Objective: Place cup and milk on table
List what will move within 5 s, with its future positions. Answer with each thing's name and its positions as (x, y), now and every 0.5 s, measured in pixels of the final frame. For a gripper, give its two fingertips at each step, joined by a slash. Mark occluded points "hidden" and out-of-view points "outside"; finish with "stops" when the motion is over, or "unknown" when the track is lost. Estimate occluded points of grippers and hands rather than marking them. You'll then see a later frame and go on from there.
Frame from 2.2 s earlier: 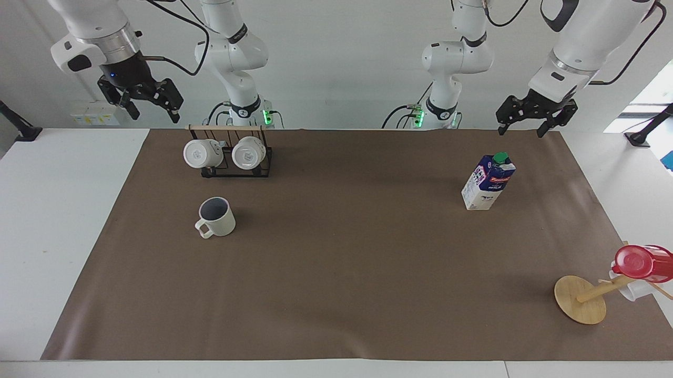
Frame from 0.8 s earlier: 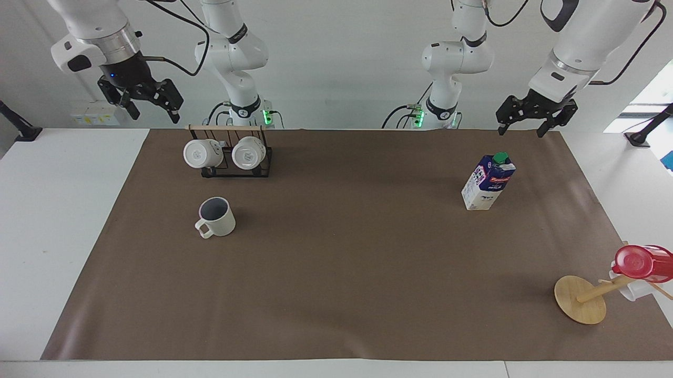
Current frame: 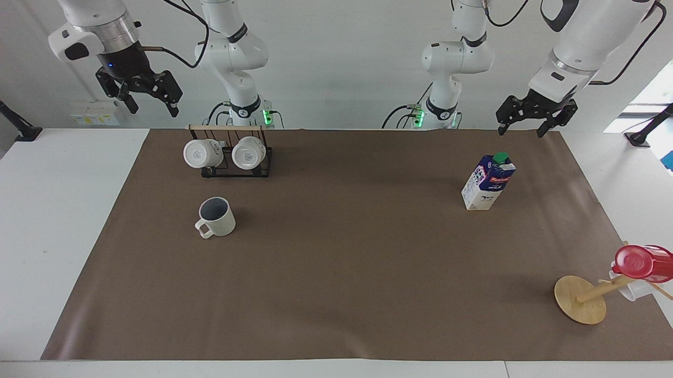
robot's right gripper: (136, 110)/(174, 113) (135, 110)/(173, 113) (141, 111)/(179, 113) (146, 112)/(185, 115) (146, 113)/(185, 115) (152, 128)/(190, 130) (172, 150)/(210, 153) (198, 179)/(234, 184) (209, 203)/(243, 208) (212, 205)/(243, 211) (210, 208)/(239, 215)

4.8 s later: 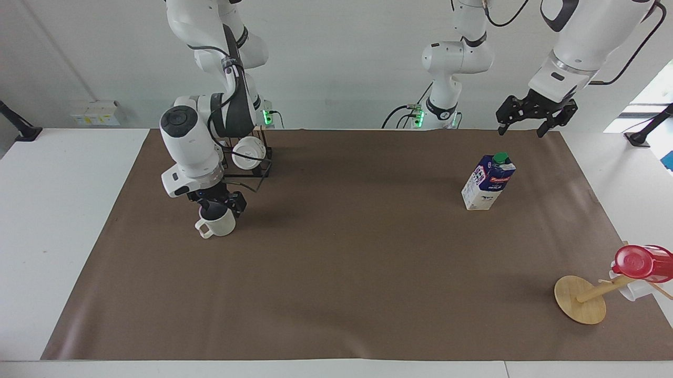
white mug with dark interior: (216, 216) (216, 216) (216, 216) (216, 217) (219, 218) (238, 210) (270, 201) (294, 192) (310, 194) (322, 196) (325, 196)
robot's right gripper: (208, 209)/(237, 215) (210, 210)/(238, 216) (212, 217)/(237, 223) (224, 221)/(227, 222) (228, 221)/(229, 222) (252, 211)/(254, 211) (281, 203)/(282, 203) (305, 194)/(307, 194) (324, 195)/(325, 196) (335, 199)/(336, 199) (335, 199)/(336, 200)

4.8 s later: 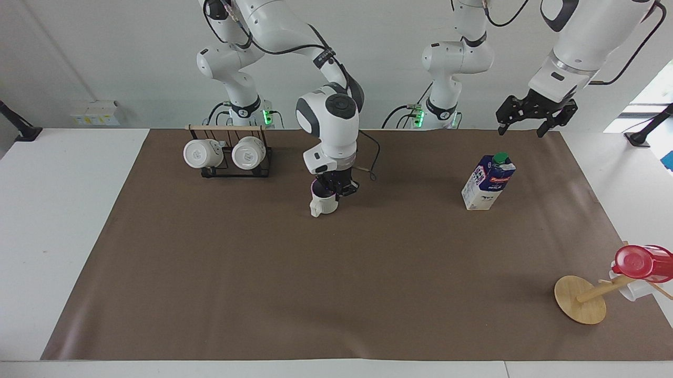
robot's left gripper: (504, 133)/(539, 134) (504, 133)/(539, 134) (504, 133)/(539, 134) (502, 132)/(538, 134) (506, 133)/(542, 134) (513, 129)/(549, 129) (505, 145)/(538, 145) (492, 155)/(524, 155) (487, 163)/(518, 163) (483, 169)/(513, 169) (485, 171)/(509, 171)
robot's right gripper: (335, 199)/(336, 200) (335, 199)/(336, 200) (332, 199)/(340, 202) (321, 194)/(348, 203) (303, 174)/(332, 183) (259, 156)/(290, 163) (208, 142)/(240, 149) (170, 142)/(203, 148) (136, 143)/(172, 148) (127, 126)/(164, 131) (133, 114)/(170, 118)

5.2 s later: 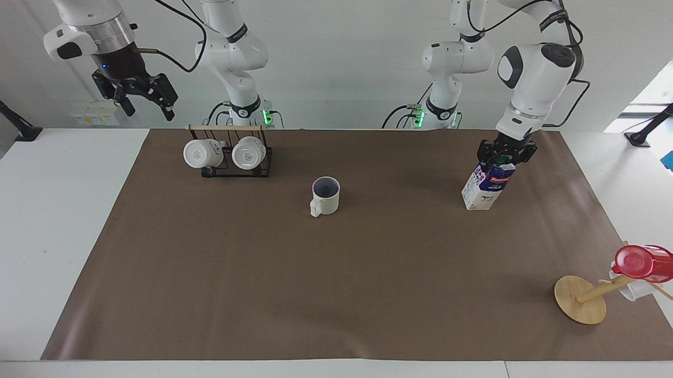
blue and white milk carton: (487, 183) (488, 183) (487, 179) (469, 175) (450, 176) (400, 179) (379, 187) (377, 191) stops
robot's left gripper: (487, 171)/(507, 172) (490, 172)/(507, 172) (491, 168)/(507, 167) (463, 161)/(479, 159) (440, 164)/(456, 162) (392, 166)/(407, 164) (377, 175)/(392, 173) (373, 178)/(388, 176) (370, 180)/(385, 178) (362, 178)/(392, 175) (367, 171)/(398, 166)

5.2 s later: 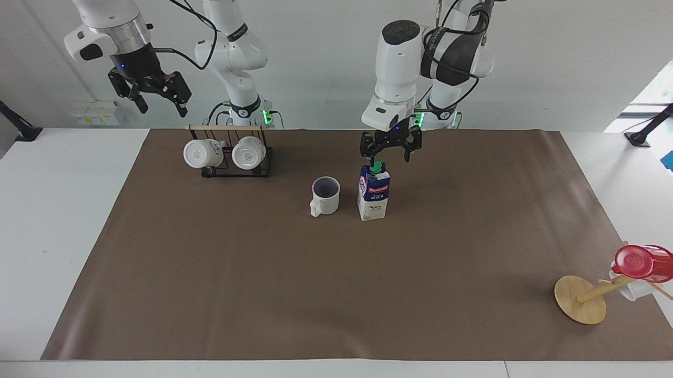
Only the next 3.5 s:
robot's left gripper: (374, 166)/(405, 161) (420, 157)/(455, 153) (471, 155)/(507, 152) (488, 148)/(524, 146) (503, 137)/(540, 137) (505, 135)/(541, 135) (499, 133)/(536, 133) (497, 131)/(533, 132)

